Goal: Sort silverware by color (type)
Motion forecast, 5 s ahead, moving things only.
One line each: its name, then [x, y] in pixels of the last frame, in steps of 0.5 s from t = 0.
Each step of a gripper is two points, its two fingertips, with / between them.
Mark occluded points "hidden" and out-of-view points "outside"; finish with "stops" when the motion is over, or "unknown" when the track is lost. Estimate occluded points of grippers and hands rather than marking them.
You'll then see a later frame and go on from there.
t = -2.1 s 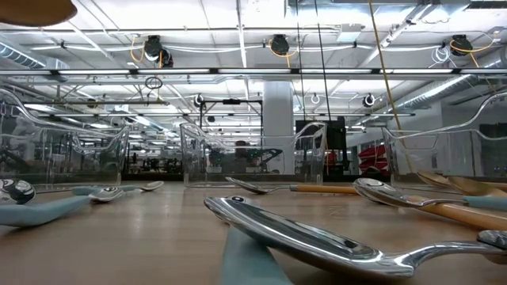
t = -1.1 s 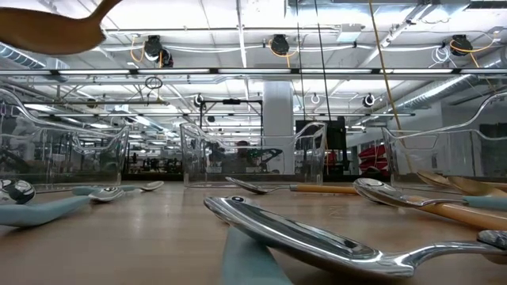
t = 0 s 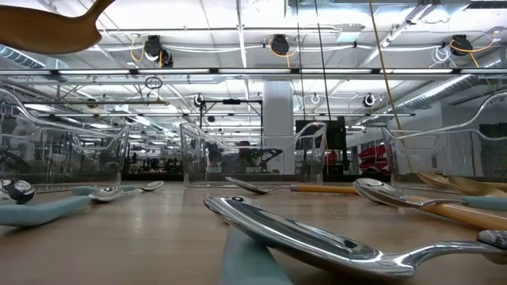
gold spoon: [63, 23] [60, 25] [148, 33] [236, 41] [285, 48] [334, 56] [366, 56] [375, 47] [383, 38] hidden hidden
robot's right gripper: outside outside outside outside outside [420, 9]/[420, 9] outside [470, 29]/[470, 29] outside outside outside

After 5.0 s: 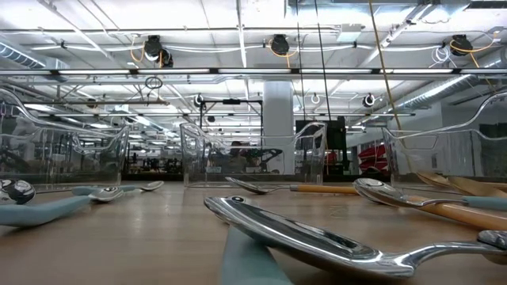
gold spoon: hidden [383, 35] [380, 43] [364, 38] [354, 40] [345, 43] [336, 47] [377, 66] [411, 67] [420, 59] [426, 65]
robot's left gripper: outside outside outside [243, 19]/[239, 14] [267, 53]/[267, 56] [246, 61]/[242, 63] [219, 46]/[208, 44] [220, 46]/[209, 44] stops
robot's right gripper: outside outside outside [412, 6]/[412, 6] [363, 37]/[364, 37] [345, 33]/[345, 33] [372, 19]/[372, 19] [430, 45]/[430, 46] outside outside [461, 2]/[460, 3]

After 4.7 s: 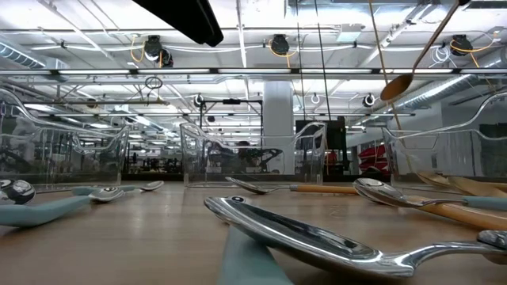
gold spoon: [419, 57] [431, 70] [439, 78] [455, 128] [465, 176] [473, 177] stops
robot's left gripper: [222, 44]/[212, 42] [222, 44]/[212, 42] [224, 44]/[214, 41] [228, 40]/[219, 35] [228, 39]/[219, 35] [236, 35]/[228, 30] [225, 26]/[217, 14] outside outside [262, 34]/[266, 19] [266, 40]/[268, 27]
robot's right gripper: outside [474, 14]/[473, 15] [484, 19]/[483, 21] [494, 69]/[493, 69] outside/[505, 83] [480, 63]/[474, 71] [421, 62]/[413, 71] [456, 90]/[440, 104] outside outside outside

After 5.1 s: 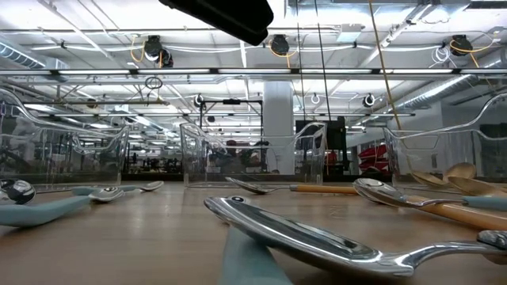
gold spoon: [488, 190] [488, 190] [473, 193] [470, 184] [462, 190] [460, 190] [459, 190] [459, 146] [449, 64] [454, 53] [467, 97]
robot's left gripper: [266, 40]/[268, 27] [267, 38]/[270, 25] [268, 38]/[272, 25] [268, 38]/[272, 24] [274, 32]/[280, 15] [274, 32]/[279, 15] [274, 32]/[279, 16] [290, 14]/outside [295, 8]/outside [294, 9]/outside [297, 15]/outside
robot's right gripper: outside outside outside outside outside outside outside outside [494, 24]/[494, 25] [452, 62]/[453, 62] [454, 95]/[455, 95]

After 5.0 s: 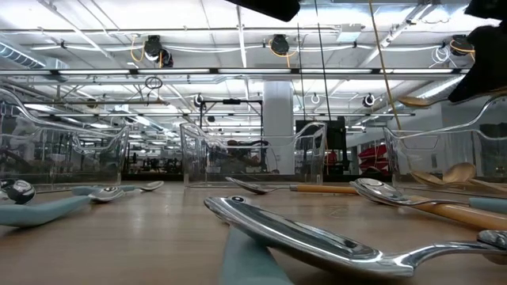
gold spoon: [467, 97] [467, 113] [467, 117] [467, 120] [467, 122] [461, 177] stops
robot's left gripper: [297, 15]/outside [298, 15]/outside [298, 15]/outside [298, 15]/outside [298, 15]/outside [297, 16]/outside [262, 54]/[264, 47] [206, 126]/[219, 129] [140, 135]/[161, 138] [101, 135]/[131, 131] [76, 166]/[109, 166]
robot's right gripper: [454, 95]/[455, 95] [459, 112]/[460, 112] [459, 118]/[461, 118] [460, 119]/[461, 118] [459, 119]/[462, 119] [458, 119]/[464, 117] [429, 48]/[429, 52] [446, 26]/[435, 31] [469, 49]/[453, 53] [463, 41]/[447, 45] [458, 36]/[442, 40]

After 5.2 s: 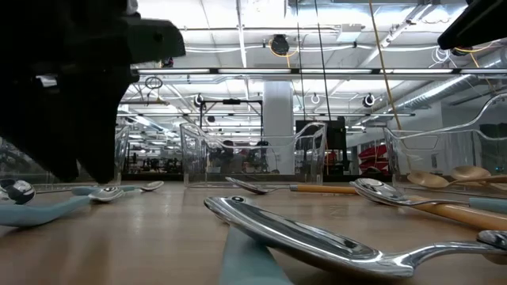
blue-handled spoon: [55, 207] [58, 207] [70, 206] [80, 205] [93, 196] [131, 165] [186, 104] [206, 76] [228, 99] [252, 120] [262, 131]
robot's left gripper: [75, 181]/[107, 183] [69, 206]/[101, 211] [93, 214]/[99, 215] [105, 211]/[109, 212] [125, 189]/[128, 190] [152, 173]/[154, 174] [215, 91]/[217, 92] [211, 77]/[212, 78] [230, 100]/[230, 101] [256, 121]/[256, 122] [264, 133]/[264, 134]
robot's right gripper: [458, 37]/[441, 40] [458, 37]/[442, 40] [458, 37]/[442, 40] [458, 37]/[442, 40] [459, 39]/[442, 42] [449, 36]/[435, 38] [413, 41]/[406, 39] [392, 51]/[387, 49] [396, 55]/[390, 53] [413, 67]/[404, 66] [420, 75]/[409, 73]

